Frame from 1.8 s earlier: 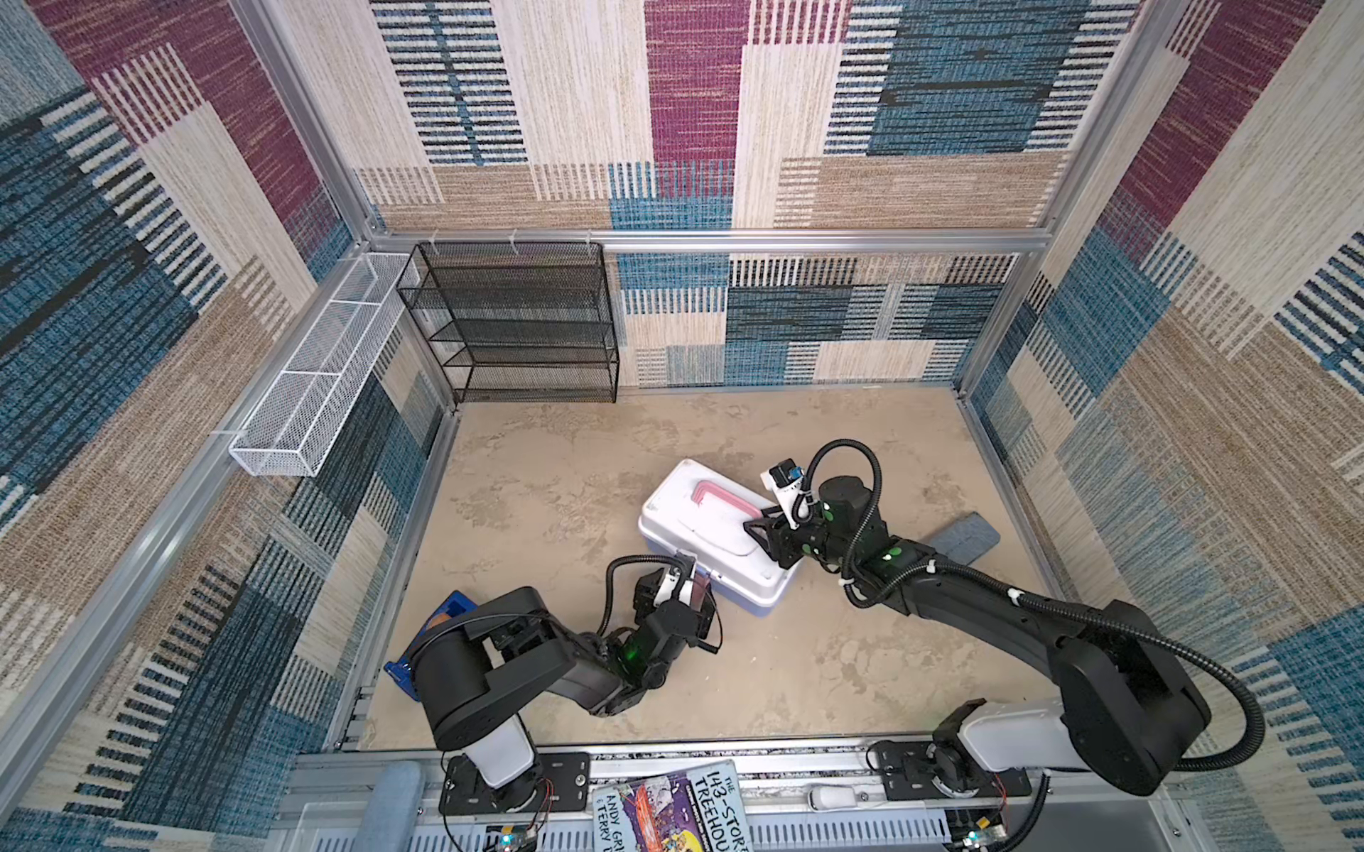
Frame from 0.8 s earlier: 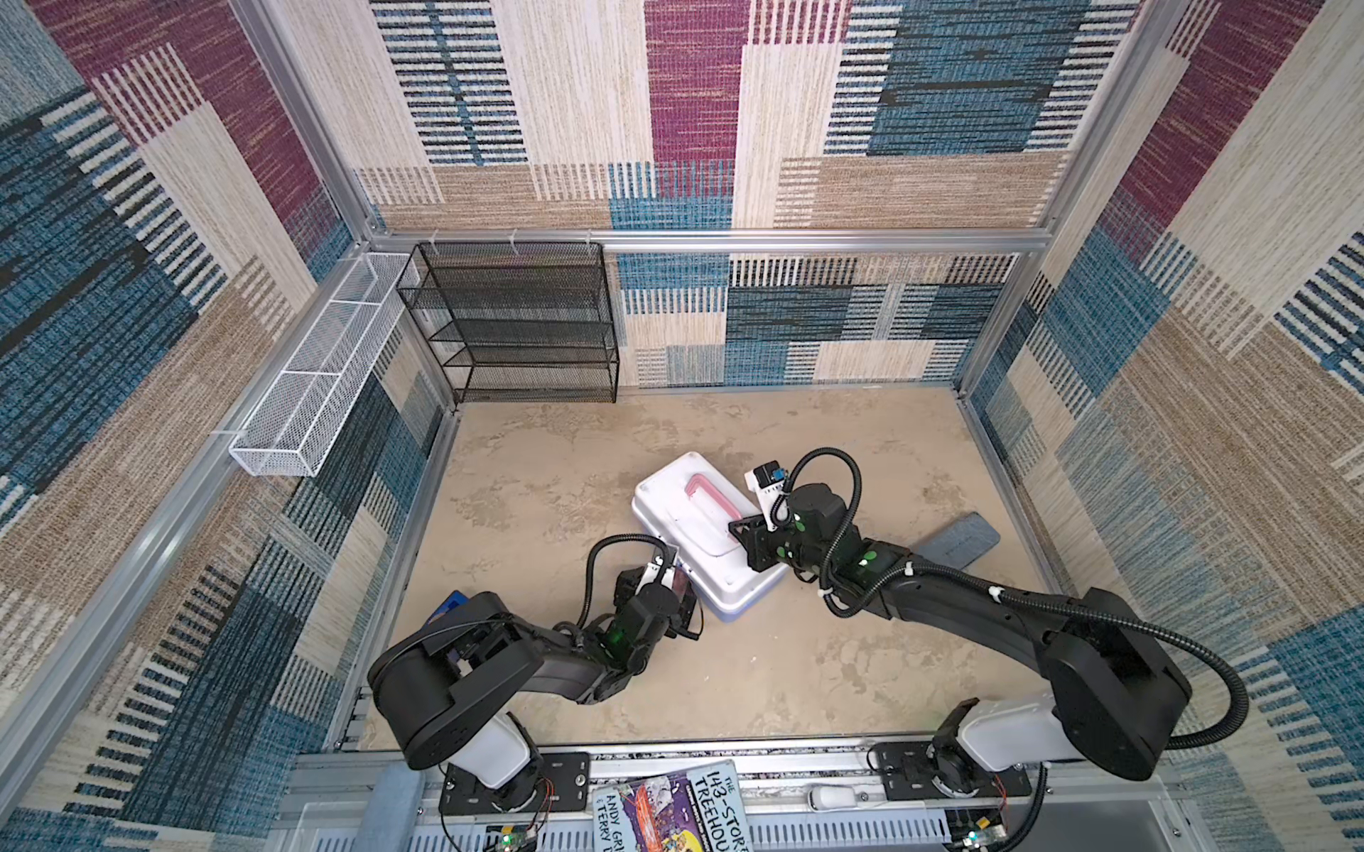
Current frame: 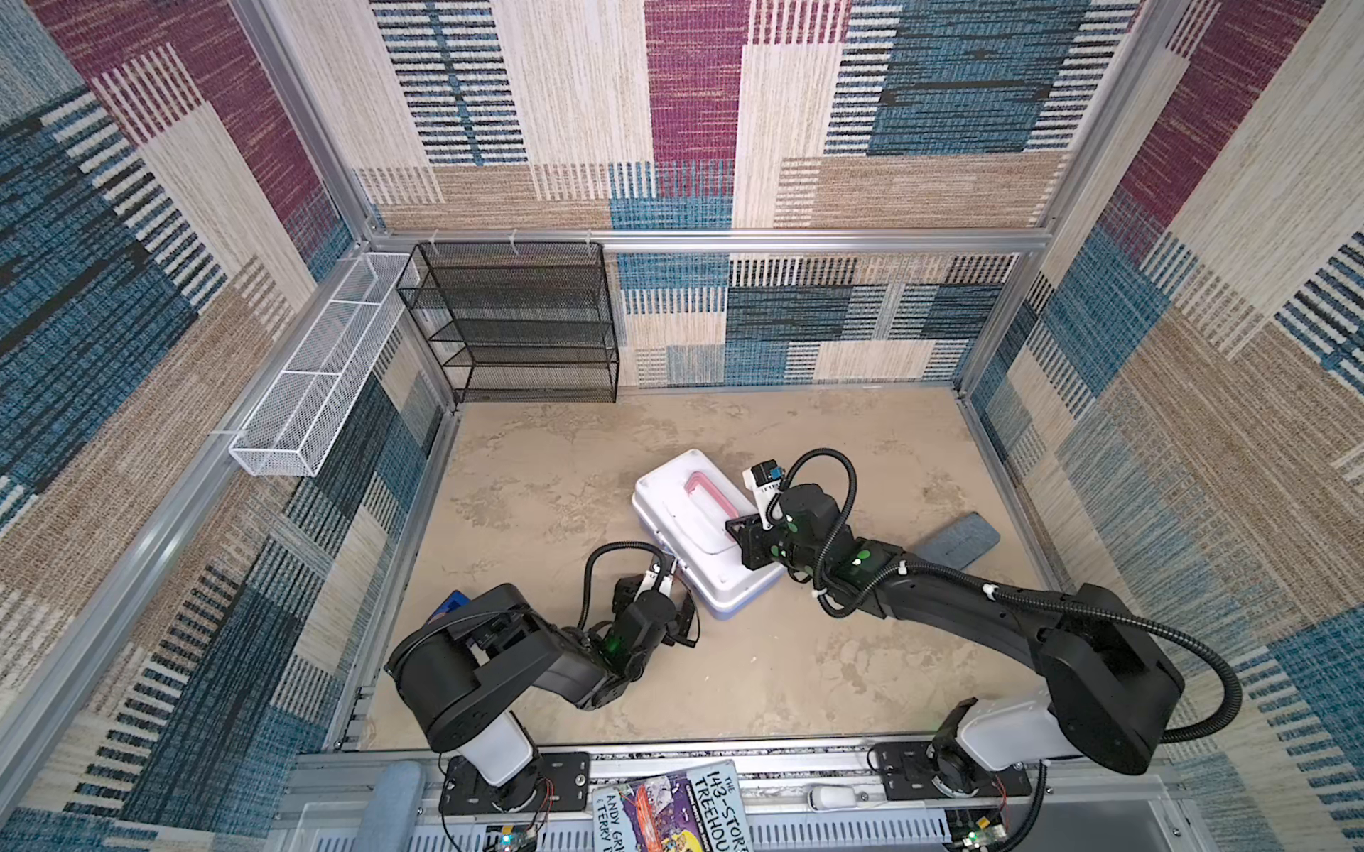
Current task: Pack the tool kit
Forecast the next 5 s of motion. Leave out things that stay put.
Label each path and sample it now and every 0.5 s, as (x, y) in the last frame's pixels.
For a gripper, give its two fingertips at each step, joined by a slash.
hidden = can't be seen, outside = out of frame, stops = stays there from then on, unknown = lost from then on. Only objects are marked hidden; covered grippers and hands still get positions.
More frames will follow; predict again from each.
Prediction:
robot's left gripper: (642, 578)/(687, 594) (637, 571)/(682, 582) (635, 562)/(679, 572) (632, 583)/(675, 595) (645, 575)/(687, 587) (638, 567)/(681, 576) (637, 559)/(680, 568) (631, 557)/(675, 566) (627, 557)/(672, 567) (618, 557)/(664, 566) (610, 556)/(657, 565)

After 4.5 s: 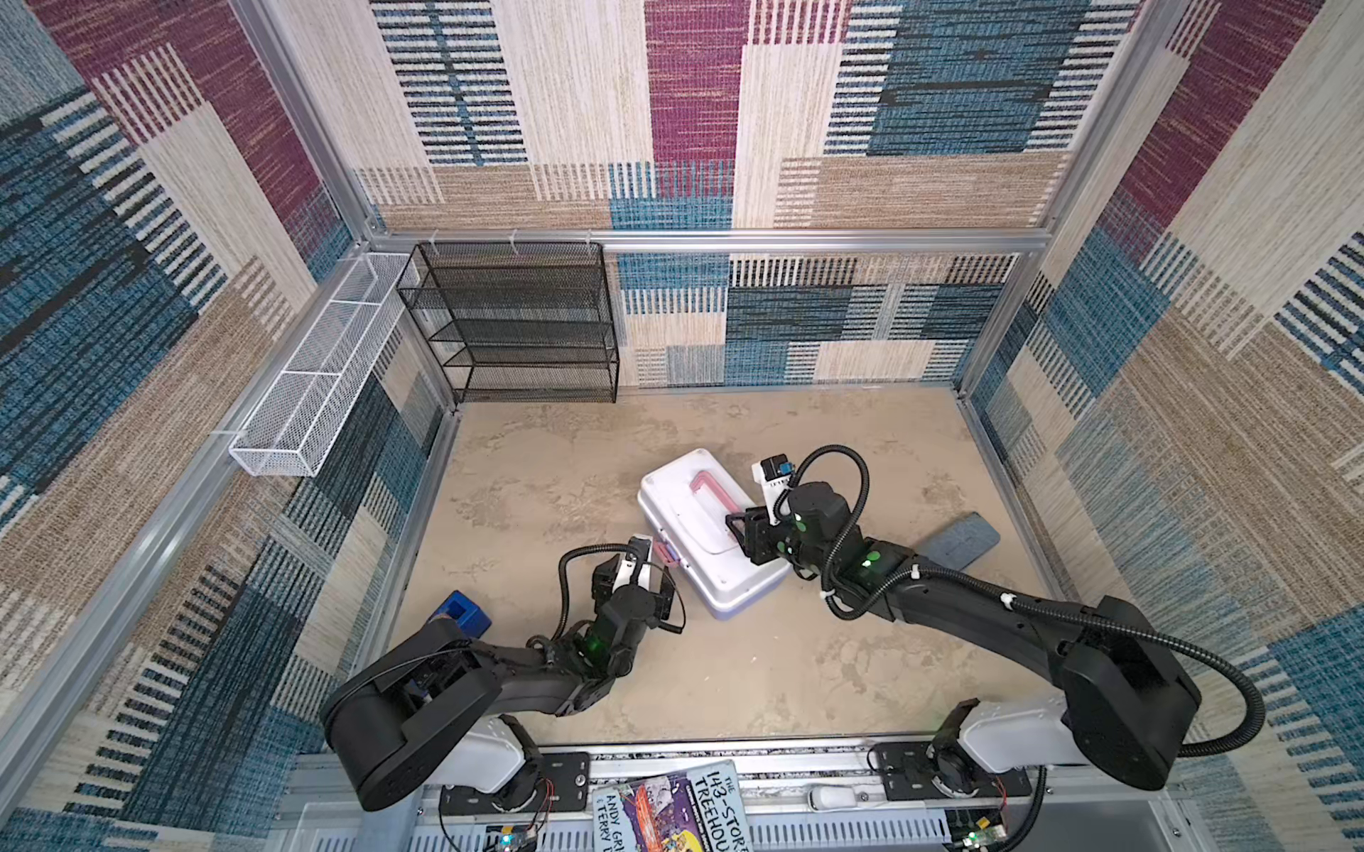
robot's right gripper: (727, 519)/(746, 513) (729, 515)/(747, 508) (712, 522)/(718, 519) (686, 528)/(687, 527) (676, 537)/(677, 536) (669, 543)/(670, 542) (667, 546)/(668, 545) stops

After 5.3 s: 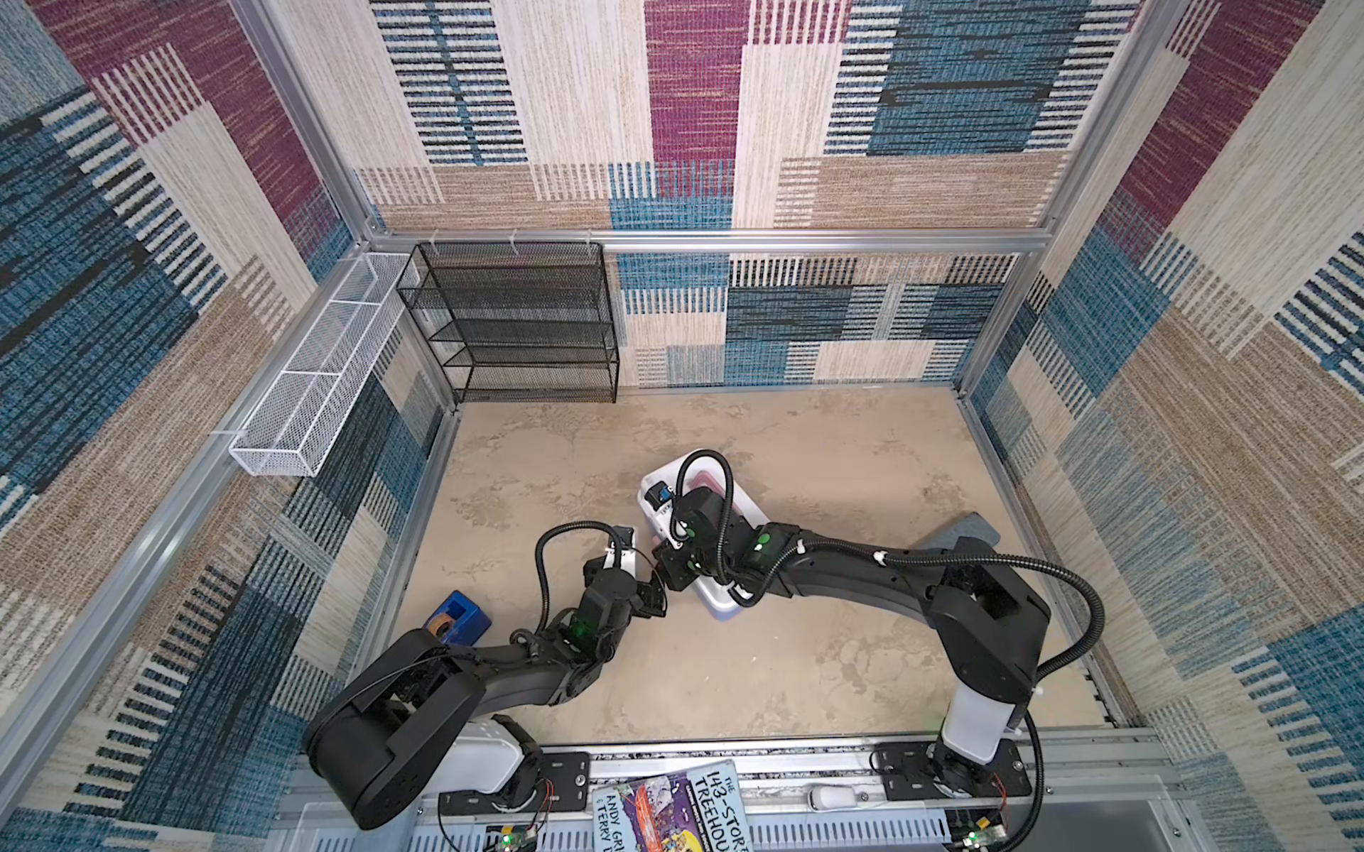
robot's right gripper: (656, 552)/(657, 551) (656, 553)/(657, 552) (655, 553)/(656, 552) (652, 551)/(654, 551) (652, 551)/(653, 550) (653, 551)/(657, 548) (654, 541)/(661, 536) (673, 522)/(682, 517) (714, 518)/(723, 513) stops

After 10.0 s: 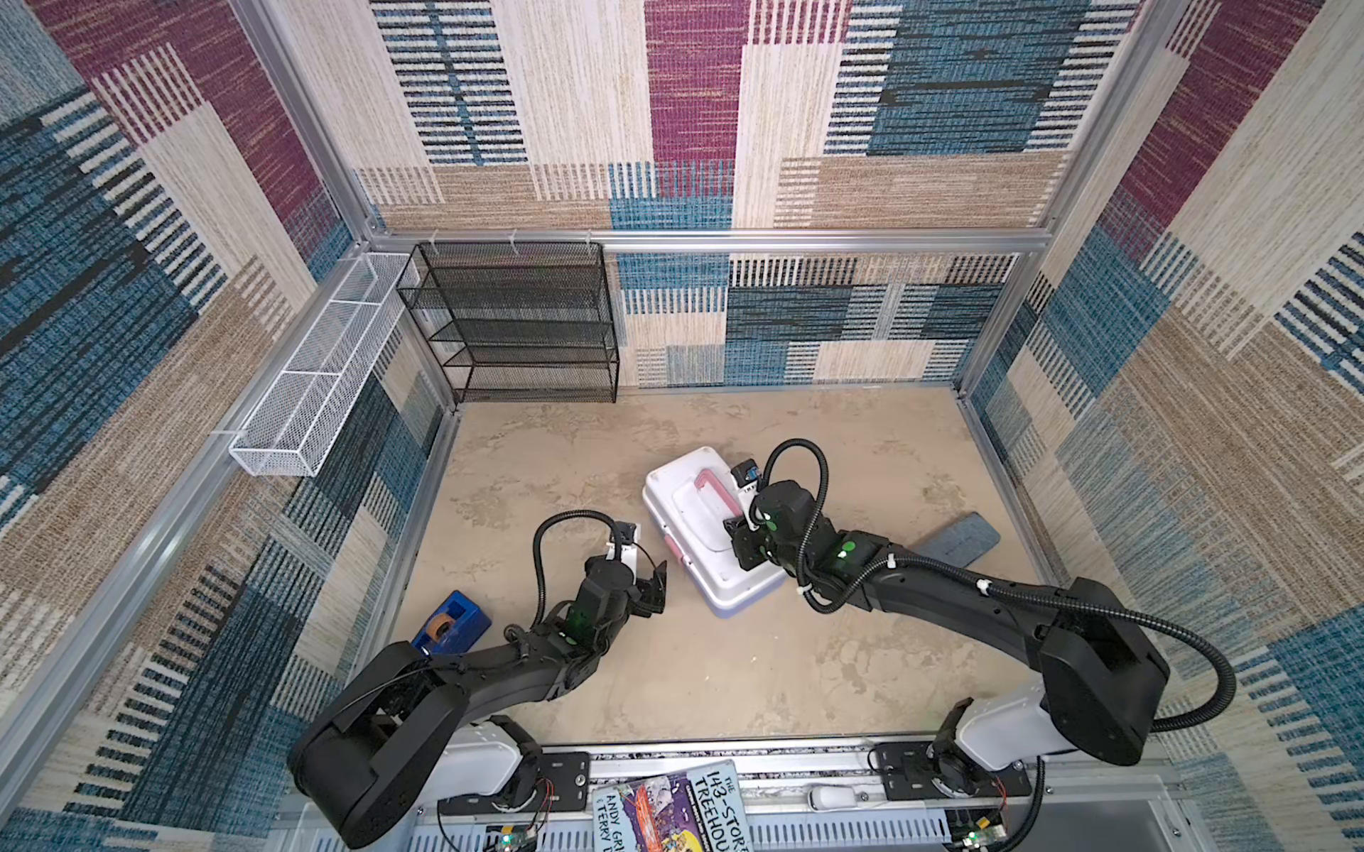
robot's left gripper: (619, 555)/(664, 564) (624, 560)/(667, 570) (630, 563)/(670, 574) (633, 572)/(671, 585) (645, 581)/(680, 600) (655, 579)/(688, 600) (658, 575)/(690, 597) (659, 578)/(691, 600) (661, 569)/(694, 590) stops

